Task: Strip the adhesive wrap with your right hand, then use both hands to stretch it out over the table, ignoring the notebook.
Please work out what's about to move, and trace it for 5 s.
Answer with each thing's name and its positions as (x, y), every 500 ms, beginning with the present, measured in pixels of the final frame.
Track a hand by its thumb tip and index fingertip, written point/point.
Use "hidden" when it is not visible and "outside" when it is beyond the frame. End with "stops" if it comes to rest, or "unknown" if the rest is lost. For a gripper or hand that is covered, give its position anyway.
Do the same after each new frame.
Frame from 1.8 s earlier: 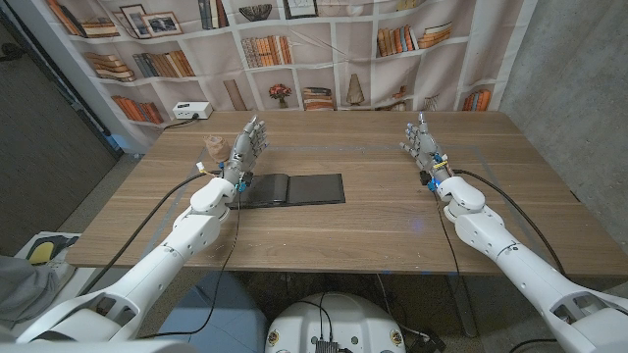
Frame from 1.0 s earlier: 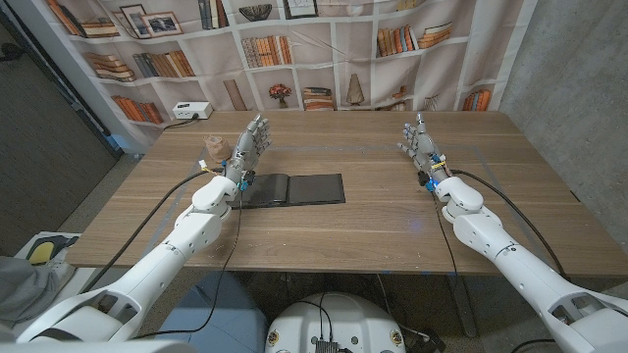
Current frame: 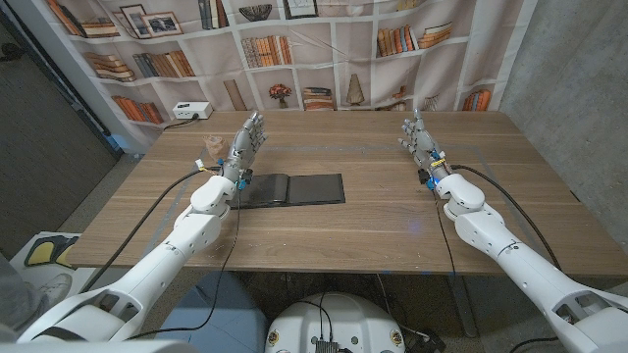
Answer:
left robot hand: (256, 112)/(262, 117) (261, 109)/(266, 114) (265, 107)/(268, 111) (263, 105)/(264, 108) (261, 103)/(259, 106) (260, 102)/(255, 103) (260, 102)/(253, 101) (261, 104)/(250, 101) (261, 103)/(246, 97) (260, 103)/(241, 93) (260, 102)/(239, 90)

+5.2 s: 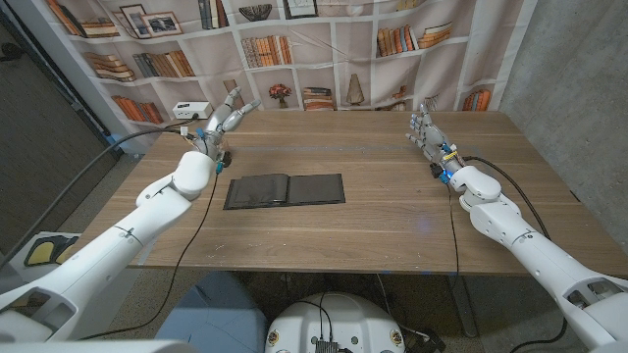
left robot hand: (260, 101)/(238, 88) (260, 100)/(238, 85) (262, 98)/(242, 83) (264, 97)/(244, 80) (264, 97)/(245, 79) (262, 98)/(244, 79) (261, 101)/(244, 81) (260, 104)/(244, 81) (260, 106)/(246, 81) (261, 108)/(250, 81) (262, 111)/(254, 83)

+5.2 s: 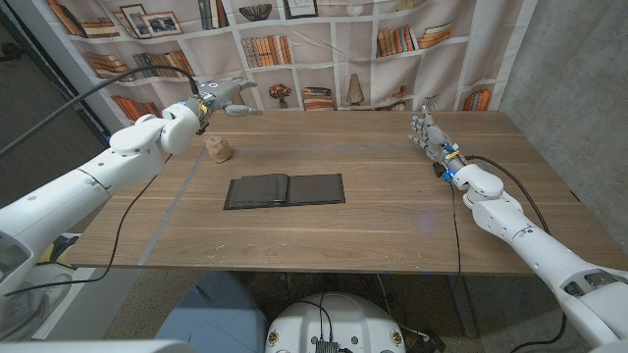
left robot hand: (262, 113)/(256, 84) (262, 116)/(261, 87) (262, 117)/(265, 88) (262, 117)/(268, 87) (259, 118)/(266, 89) (257, 118)/(263, 91) (256, 118)/(262, 92) (254, 118)/(261, 94) (251, 118)/(259, 95) (247, 119)/(255, 96) (242, 120)/(249, 96)

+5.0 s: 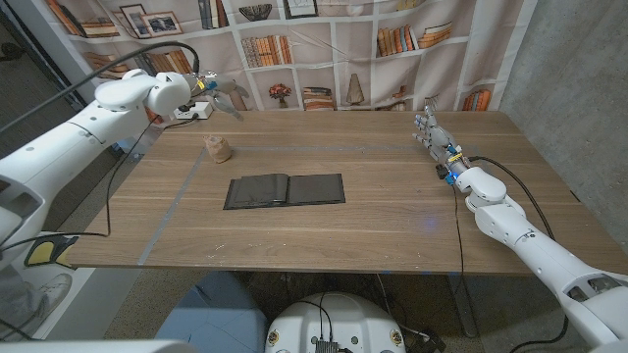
left robot hand: (241, 120)/(248, 96) (236, 120)/(243, 98) (232, 122)/(237, 101) (228, 124)/(232, 104) (223, 125)/(228, 106) (221, 125)/(226, 106) (221, 125)/(226, 106) (220, 125)/(226, 107) (217, 126)/(227, 110) (215, 128)/(229, 114) (213, 130)/(228, 118)

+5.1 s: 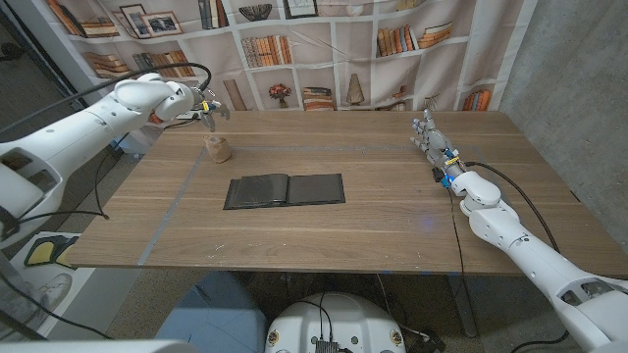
left robot hand: (213, 130)/(228, 119) (212, 133)/(227, 122) (214, 135)/(228, 125) (216, 137)/(228, 127) (216, 137)/(228, 128) (215, 137)/(227, 128) (215, 137)/(226, 130) (217, 138)/(227, 133) (220, 141)/(228, 136) (221, 144)/(227, 139) (219, 147)/(225, 142)

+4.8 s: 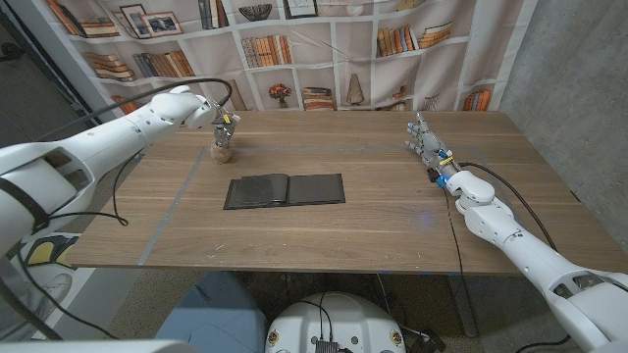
tan adhesive wrap roll: (221, 152) (218, 153) (216, 154) (214, 155) (212, 155) (210, 156) (210, 156) (211, 156) (213, 156) (226, 145) (237, 136)
left robot hand: (221, 146)/(227, 141) (216, 148)/(223, 143) (213, 151)/(220, 146) (211, 152)/(219, 147) (209, 153)/(218, 148) (208, 155)/(218, 149) (210, 156)/(219, 149) (213, 157)/(220, 149) (217, 159)/(222, 149) (228, 150)/(235, 141) (237, 143)/(245, 134)
right robot hand: (418, 113)/(408, 125) (415, 114)/(405, 125) (411, 114)/(402, 125) stops

